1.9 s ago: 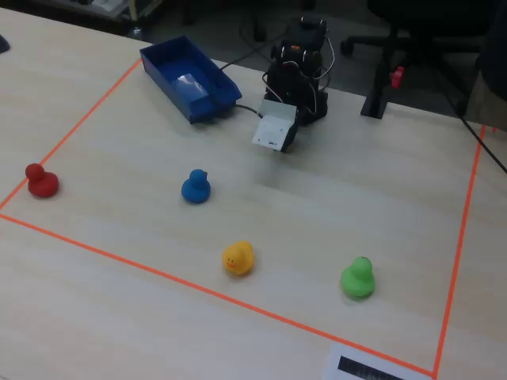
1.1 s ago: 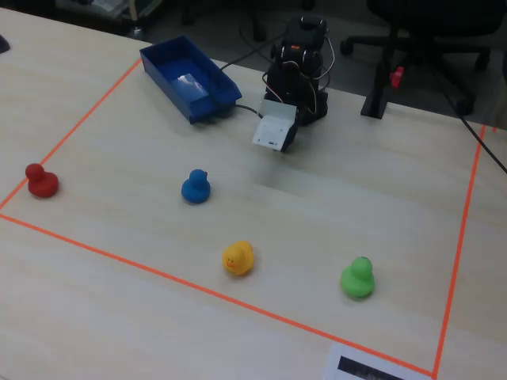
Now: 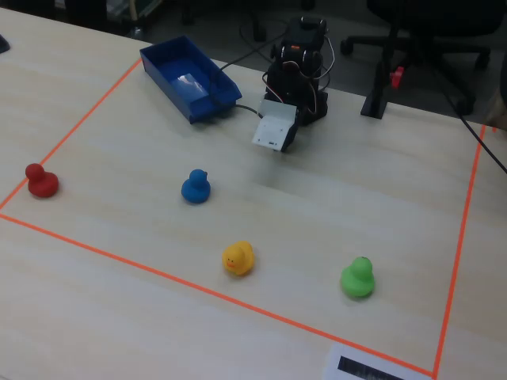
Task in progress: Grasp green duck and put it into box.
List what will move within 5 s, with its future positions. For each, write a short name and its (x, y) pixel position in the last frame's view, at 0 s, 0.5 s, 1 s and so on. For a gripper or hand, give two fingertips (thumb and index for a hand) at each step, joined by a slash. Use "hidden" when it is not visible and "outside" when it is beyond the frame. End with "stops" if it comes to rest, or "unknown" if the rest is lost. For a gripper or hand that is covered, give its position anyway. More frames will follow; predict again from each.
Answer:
green rubber duck: (358, 278) (358, 278) (358, 278) (358, 278) (358, 278) (358, 278) (358, 278) (358, 278) (358, 276) (356, 259) (309, 209)
gripper: (277, 152)/(278, 153) (277, 152)/(278, 152) (280, 168)/(283, 169) (312, 183)/(342, 181) (331, 222)/(371, 218) (325, 255)/(365, 251) (358, 264)/(397, 257) (354, 277)/(394, 270) (351, 282)/(365, 281) (354, 279)/(360, 278) (312, 214)/(319, 213)

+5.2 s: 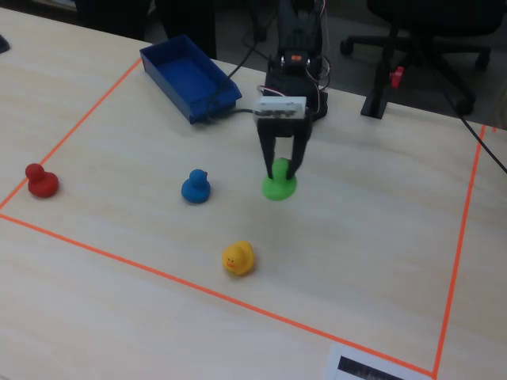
green rubber duck: (279, 180) (158, 107) (135, 48) (163, 30) (190, 35) (192, 47) (190, 60) (189, 70) (194, 77) (189, 77) (189, 77)
gripper: (273, 183)/(279, 183) (145, 106)/(147, 108) (117, 39)/(115, 41) (160, 24)/(157, 25) (191, 29)/(188, 30) (185, 43)/(183, 44) (188, 57)/(185, 59) (185, 57)/(177, 62) (174, 59)/(163, 67) (122, 78)/(122, 78) (258, 148)/(258, 148)

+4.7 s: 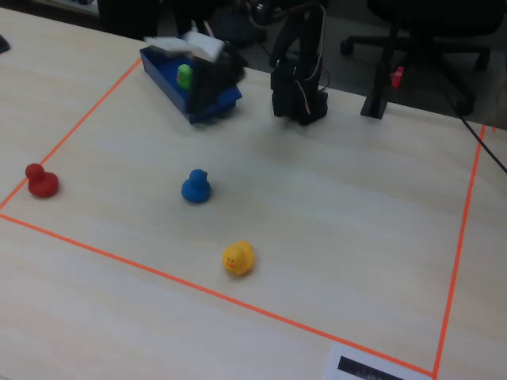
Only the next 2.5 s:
human hand: outside outside outside outside (11, 8)/(5, 20) (23, 6)/(12, 20)
gripper: (182, 114)/(182, 114) (268, 154)/(268, 154) (277, 149)/(277, 149) (274, 151)/(274, 151) stops

